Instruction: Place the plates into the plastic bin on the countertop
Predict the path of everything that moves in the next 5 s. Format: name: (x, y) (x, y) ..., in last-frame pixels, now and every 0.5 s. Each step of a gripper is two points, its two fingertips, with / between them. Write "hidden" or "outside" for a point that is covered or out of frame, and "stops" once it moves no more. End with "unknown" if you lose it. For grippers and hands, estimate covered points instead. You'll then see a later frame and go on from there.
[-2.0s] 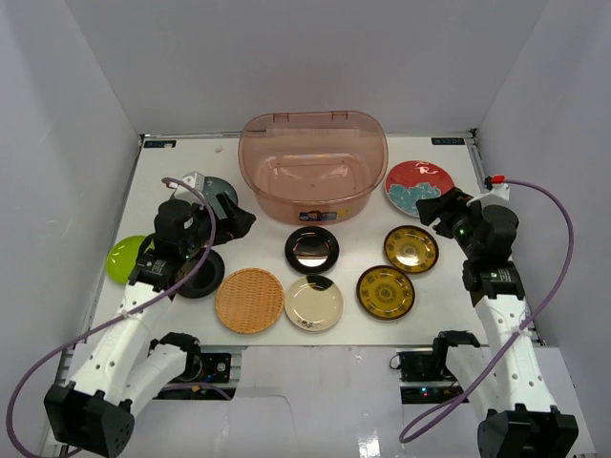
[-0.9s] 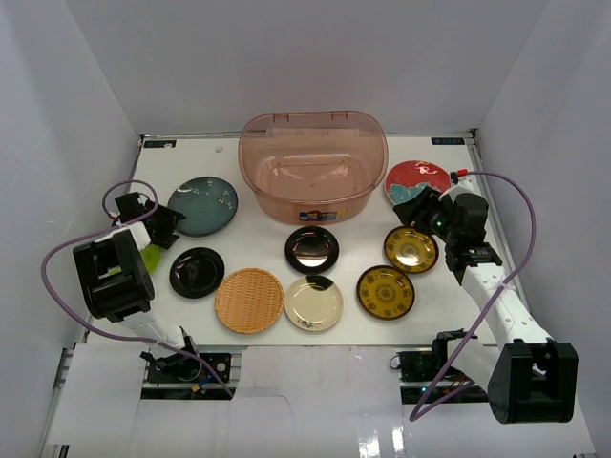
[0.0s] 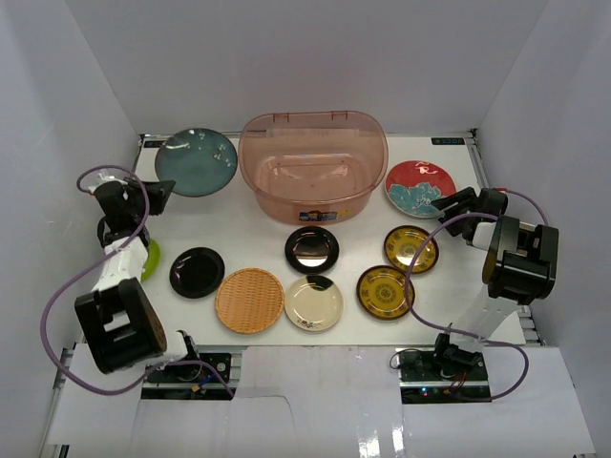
dark teal plate: (196, 162) (309, 132) (314, 170) (313, 175) (313, 175) (313, 175) hidden hidden hidden hidden hidden
red plate with teal flower: (419, 188) (422, 185) (432, 117) (337, 125) (317, 153) (303, 169) (308, 173) stops
woven wicker plate: (249, 300) (249, 300) (249, 300) (249, 300) (249, 300) (249, 300) (249, 300) (249, 300) (252, 296) (260, 285) (260, 266)
cream plate with dark patch: (313, 302) (313, 302) (313, 302) (313, 302) (313, 302) (313, 302) (313, 302) (313, 302) (313, 302) (315, 304) (326, 313)
robot's left gripper: (173, 182)/(173, 182) (275, 134)/(275, 134) (288, 167)/(288, 167) (279, 160)/(300, 146) (169, 167)/(189, 145) (204, 270)/(224, 251) (213, 315)/(237, 301) (217, 325)/(242, 309) (227, 321)/(246, 303) (248, 314)/(250, 311) (244, 304)/(244, 304)
robot's right gripper: (433, 203)/(441, 218) (443, 199)/(443, 200) (455, 136)/(456, 136) (370, 130)/(370, 131) (340, 151)/(340, 151) (327, 161)/(334, 164) (320, 150)/(343, 157) (327, 193)/(344, 193) (336, 262)/(351, 262) (337, 266)/(353, 268) (335, 276)/(353, 275)

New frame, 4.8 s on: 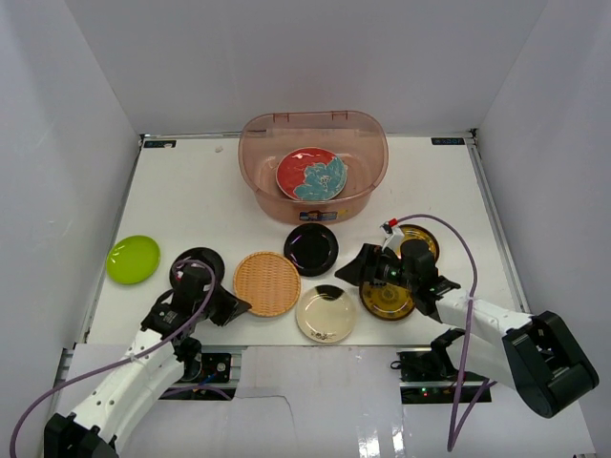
woven wicker plate: (266, 283) (245, 224) (262, 188) (300, 164) (312, 170) (312, 176) stops
glossy black plate: (310, 249) (315, 250) (319, 247) (323, 241) (334, 200) (319, 166) (312, 166) (314, 172) stops
cream plate with dark patch: (326, 313) (326, 313) (326, 313) (326, 313) (326, 313) (326, 313) (330, 312) (335, 287) (347, 150) (316, 164) (311, 168)
yellow patterned plate: (411, 248) (411, 248) (411, 248) (411, 248) (411, 248) (411, 248) (411, 248) (411, 248) (413, 243) (416, 194) (339, 123)
robot's left gripper: (248, 306)/(248, 306) (222, 255)/(222, 255) (269, 178)/(269, 178) (297, 169)/(297, 169) (284, 156)/(303, 144) (264, 261)/(281, 253) (291, 312)/(311, 305) (307, 299)/(307, 299) (314, 143)/(314, 143) (293, 167)/(293, 167) (269, 152)/(290, 141)
robot's right gripper: (335, 272)/(351, 273) (336, 280)/(355, 278) (332, 252)/(346, 256) (343, 248)/(344, 248) (367, 209)/(367, 209) (342, 149)/(342, 149) (324, 156)/(344, 160) (428, 223)/(432, 225) (428, 254)/(433, 263) (449, 209)/(449, 209) (367, 128)/(367, 128)

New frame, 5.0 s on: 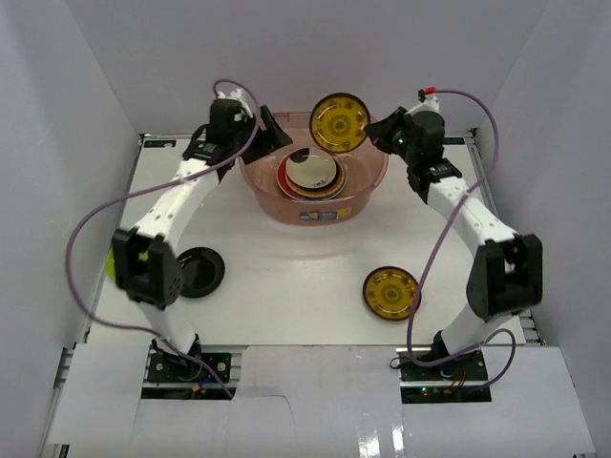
yellow patterned plate: (340, 122) (323, 158) (317, 170) (317, 170) (317, 170) hidden hidden hidden hidden hidden hidden
yellow patterned plate: (391, 293) (391, 293) (400, 293) (372, 216) (341, 161) (320, 163) (315, 169) stops
glossy black plate: (197, 272) (197, 272) (197, 272) (197, 272) (197, 272) (197, 272) (193, 274) (264, 270) (300, 268) (309, 268) (304, 268)
robot's left gripper: (269, 152)/(290, 141) (304, 297)/(326, 293) (369, 289)/(378, 288) (348, 245)/(348, 245) (304, 116)/(304, 116) (290, 171)/(308, 162) (208, 157)/(233, 144) (164, 261)/(178, 234) (152, 285)/(149, 257) (147, 283)/(141, 257) (144, 266)/(144, 266)
robot's right gripper: (367, 128)/(367, 128) (329, 154)/(344, 160) (371, 159)/(387, 161) (392, 229)/(404, 228) (305, 281)/(319, 278) (235, 273)/(249, 272) (212, 273)/(215, 273) (266, 235)/(266, 235) (325, 183)/(325, 183) (349, 277)/(365, 280) (321, 276)/(321, 276)

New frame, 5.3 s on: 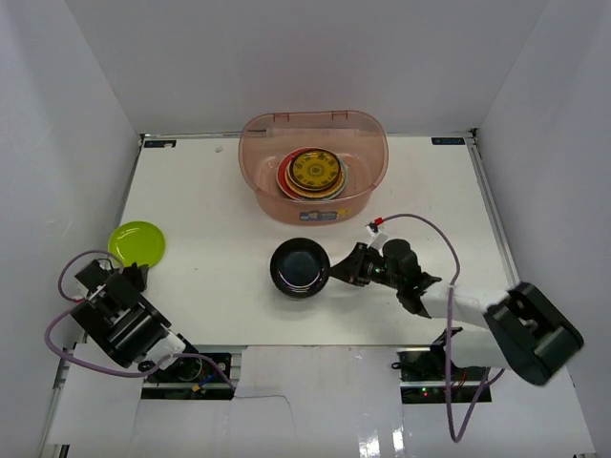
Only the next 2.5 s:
glossy black plate: (300, 267) (309, 194) (315, 157) (314, 169) stops
lime green plate: (136, 245) (168, 209) (238, 151) (302, 132) (293, 157) (273, 165)
robot's left gripper: (145, 267)/(145, 267) (167, 241)/(167, 241) (211, 169)/(211, 169) (292, 149)/(292, 149) (288, 156)/(307, 139) (238, 202)/(259, 207)
robot's right gripper: (327, 271)/(327, 271) (340, 169)/(340, 169) (334, 169)/(346, 172) (369, 171)/(389, 172) (365, 218)/(387, 218) (390, 230)/(416, 227)

